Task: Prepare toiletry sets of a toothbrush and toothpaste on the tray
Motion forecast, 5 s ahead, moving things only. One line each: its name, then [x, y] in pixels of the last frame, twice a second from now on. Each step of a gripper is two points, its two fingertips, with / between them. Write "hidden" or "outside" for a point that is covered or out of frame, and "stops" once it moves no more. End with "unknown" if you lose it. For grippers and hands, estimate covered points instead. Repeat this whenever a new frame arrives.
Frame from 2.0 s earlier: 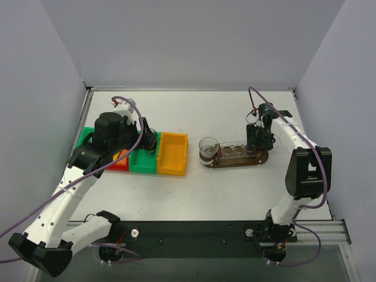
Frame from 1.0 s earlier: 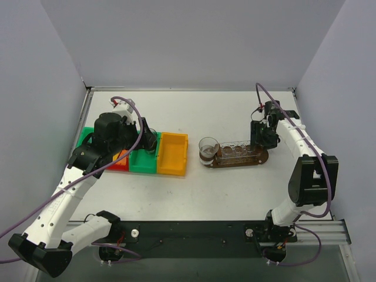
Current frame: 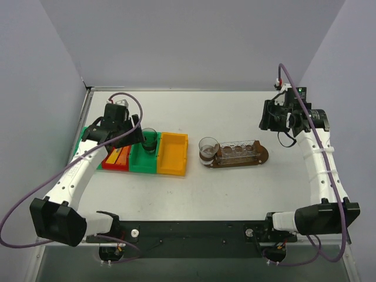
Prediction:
clear glass cup with brown base: [149, 140] [149, 140] [149, 140] [150, 140] [150, 139] [148, 135] [145, 136] [161, 142] [174, 147] [181, 147] [184, 147]
robot's left gripper: [129, 143]/[144, 139] [132, 135]/[143, 134] [135, 138]/[143, 137] [139, 138]/[144, 137] [142, 138]/[142, 138] [139, 133]/[139, 133] [135, 135]/[135, 135] [148, 142]/[149, 142] [163, 148]/[163, 148] [171, 149]/[171, 149] [176, 150]/[176, 150]
robot's right gripper: [261, 126]/[271, 127] [266, 132]/[274, 133] [266, 133]/[273, 133] [265, 133]/[273, 134] [265, 133]/[272, 134] [264, 134]/[272, 135] [262, 132]/[272, 133] [237, 130]/[248, 130] [195, 136]/[206, 134] [187, 146]/[197, 143] [190, 149]/[196, 147]

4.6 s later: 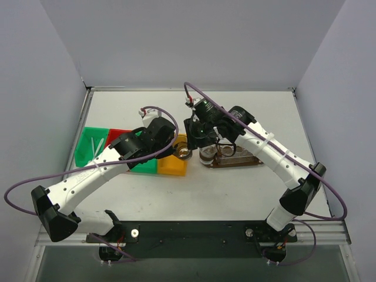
clear glass cup with brown base: [183, 147] [185, 147] [187, 147] [210, 141] [248, 130] [270, 126] [281, 128] [281, 134] [275, 140] [272, 144] [270, 145]
robot's left gripper: [171, 148]/[172, 148] [177, 150]/[177, 150] [175, 149]/[185, 146] [164, 140]/[182, 136] [152, 129]/[170, 127] [154, 128]/[170, 126] [148, 126]/[163, 123] [148, 125]/[163, 123] [147, 126]/[163, 124] [145, 125]/[161, 123] [144, 125]/[160, 123]
robot's right gripper: [189, 148]/[197, 145] [193, 149]/[196, 148] [194, 148]/[196, 147] [206, 139]/[208, 138] [247, 127]/[250, 127] [285, 121]/[288, 121] [299, 123]/[301, 123] [288, 137]/[290, 137] [280, 141]/[282, 141] [279, 143]/[281, 143] [277, 143]/[279, 143]

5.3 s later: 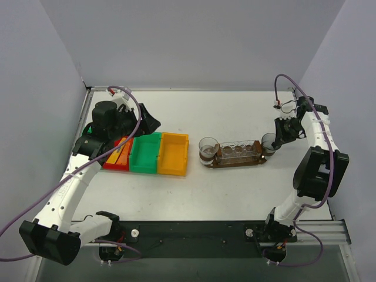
robot's left gripper: [144, 125]/[159, 123] [144, 125]/[159, 123] [143, 125]/[159, 122] [143, 126]/[158, 123] [143, 126]/[158, 123] [144, 127]/[159, 124] [144, 127]/[158, 124] [139, 133]/[155, 130] [122, 137]/[140, 134] [112, 139]/[123, 139] [114, 142]/[121, 143]
robot's right gripper: [275, 145]/[277, 144] [275, 145]/[277, 145] [274, 145]/[276, 145] [272, 146]/[277, 146] [271, 146]/[278, 146] [271, 145]/[280, 144] [273, 141]/[282, 140] [277, 139]/[286, 138] [278, 134]/[288, 133] [280, 121]/[290, 122] [278, 119]/[288, 120]

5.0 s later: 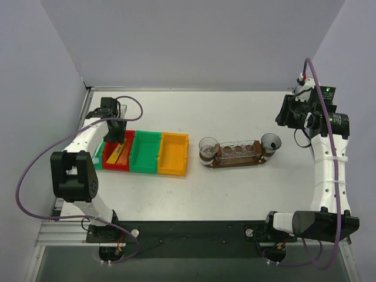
yellow toothpaste tube: [117, 150] [117, 150] [117, 150] [117, 150] [117, 152] [117, 148] [120, 142] [153, 141] [171, 142] [177, 143] [180, 143]
robot's left gripper: [114, 142]/[121, 143] [116, 145]/[123, 146] [115, 148]/[123, 149] [115, 149]/[123, 150] [117, 150]/[122, 151] [117, 146]/[121, 146] [119, 138]/[122, 137] [156, 139]/[159, 138] [172, 139]/[175, 137] [179, 140]/[181, 139] [178, 137]/[180, 135]
robot's right gripper: [277, 119]/[287, 120] [277, 120]/[286, 121] [276, 120]/[286, 122] [276, 120]/[285, 122] [275, 120]/[284, 122] [272, 119]/[281, 120] [254, 116]/[262, 115] [200, 129]/[208, 126] [181, 151]/[187, 147] [178, 158]/[185, 153] [179, 158]/[184, 155]

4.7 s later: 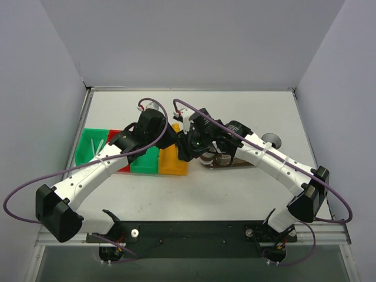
yellow toothpaste tube: [179, 143] [180, 144] [183, 147] [196, 161] [201, 178] [201, 184] [202, 185] [202, 183] [203, 181] [202, 178] [202, 175]
robot's left gripper: [178, 139]/[181, 138] [178, 137]/[181, 135] [165, 139]/[181, 133] [162, 141]/[177, 147] [181, 158]/[186, 176] [195, 167]/[197, 189] [200, 175]/[200, 190] [201, 187]/[201, 188] [200, 183]/[200, 183] [199, 178]/[199, 178] [200, 177]/[200, 177]
robot's right gripper: [179, 158]/[185, 153] [181, 158]/[183, 156] [186, 162]/[188, 160] [205, 175]/[206, 174] [211, 191]/[212, 191] [210, 194]/[211, 194] [210, 197]/[211, 197] [211, 195]/[212, 195] [208, 179]/[214, 178] [208, 166]/[215, 165] [208, 165]/[214, 164]

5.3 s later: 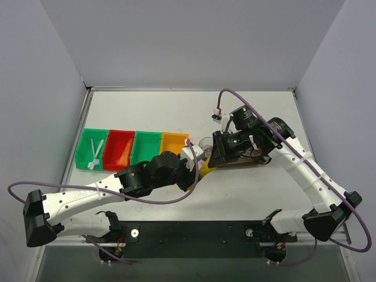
yellow toothpaste tube: [201, 174] [212, 162] [232, 148] [255, 138] [256, 136] [254, 139] [254, 140] [253, 141] [252, 143] [251, 145] [250, 146]
robot's left gripper: [200, 177]/[200, 177] [193, 166]/[204, 177] [175, 146]/[191, 151] [159, 140]/[176, 140] [157, 139]/[173, 137] [156, 138]/[172, 136] stops
robot's right gripper: [209, 166]/[211, 166] [211, 163]/[212, 162] [240, 143]/[242, 143] [258, 135]/[260, 135] [260, 133]/[262, 133] [258, 135]/[260, 135] [257, 136]/[259, 136] [256, 137]/[258, 136] [254, 139]/[256, 138] [253, 141]/[254, 140] [251, 141]/[253, 140]

